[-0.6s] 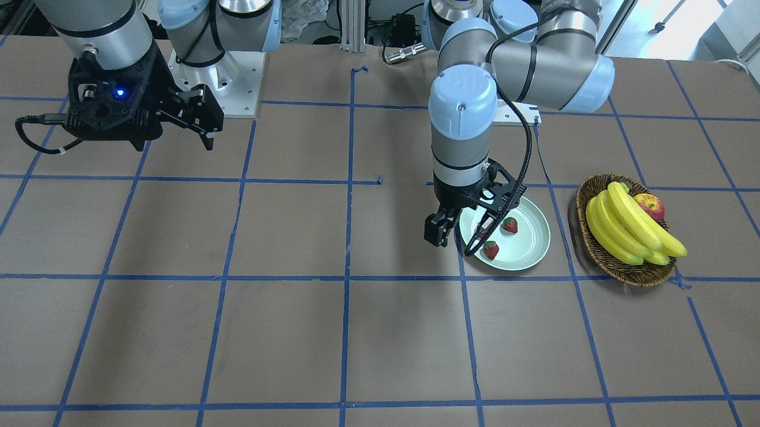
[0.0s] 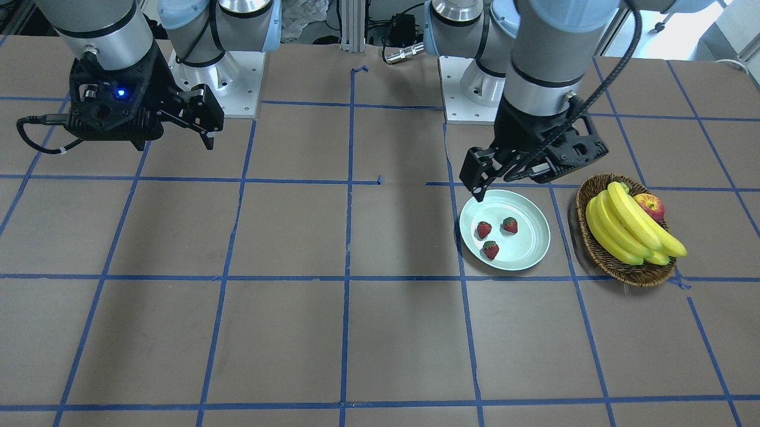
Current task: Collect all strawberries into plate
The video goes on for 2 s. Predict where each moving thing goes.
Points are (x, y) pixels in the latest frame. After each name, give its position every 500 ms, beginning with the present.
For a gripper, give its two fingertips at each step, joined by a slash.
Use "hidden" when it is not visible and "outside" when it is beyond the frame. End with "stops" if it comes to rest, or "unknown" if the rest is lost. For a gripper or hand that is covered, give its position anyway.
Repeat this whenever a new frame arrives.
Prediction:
robot's left gripper: (528, 175)/(480, 196) (561, 147)/(504, 146) (512, 152)/(456, 139) (529, 166)/(472, 157) (544, 164)/(486, 159)

